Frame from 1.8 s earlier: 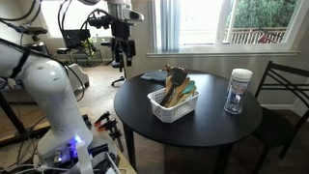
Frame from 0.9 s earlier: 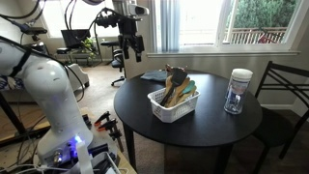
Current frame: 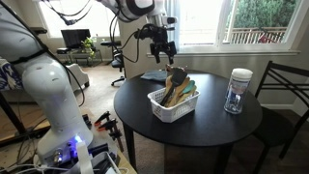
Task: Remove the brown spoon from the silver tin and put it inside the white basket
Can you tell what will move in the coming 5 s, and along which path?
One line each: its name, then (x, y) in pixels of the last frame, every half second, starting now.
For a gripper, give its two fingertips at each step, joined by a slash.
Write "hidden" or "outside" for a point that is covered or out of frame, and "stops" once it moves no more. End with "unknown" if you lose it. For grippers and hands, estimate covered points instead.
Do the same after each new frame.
gripper: (171, 64)/(159, 63) (176, 65)/(164, 64) (177, 63)/(165, 63) (176, 63)/(164, 62) (176, 62)/(164, 62) (180, 58)/(169, 58) (181, 60)/(171, 60) (180, 61)/(170, 61) (176, 61)/(167, 61) (173, 63)/(164, 63) (174, 65)/(164, 66)

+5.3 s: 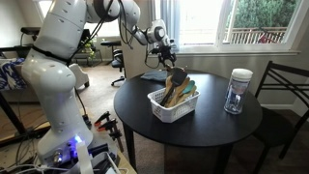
brown wooden spoon: (172, 77) (174, 77) (174, 76) (177, 70) (177, 63) (176, 55) (180, 46) (174, 49) (168, 51) (163, 55) (162, 59)
gripper: (173, 66)/(165, 67) (172, 67)/(168, 68) (172, 67)/(169, 67) (176, 60)/(175, 61) (177, 54)/(176, 54) (175, 44)/(174, 45) (180, 34)/(179, 35) (180, 33)/(179, 33) (173, 42)/(172, 41) (168, 47)/(167, 47) (169, 47)/(168, 46)

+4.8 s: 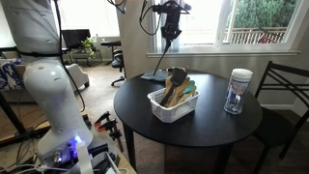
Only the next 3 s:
brown wooden spoon: (162, 57) (163, 63) (168, 73) (168, 79) (168, 86) (166, 89) (166, 89)
gripper: (169, 46)/(168, 46) (170, 51)/(169, 51) (175, 61)/(174, 61) (178, 69)/(176, 69) (178, 74)/(174, 73) (182, 73)/(171, 72) (184, 72)/(170, 70)

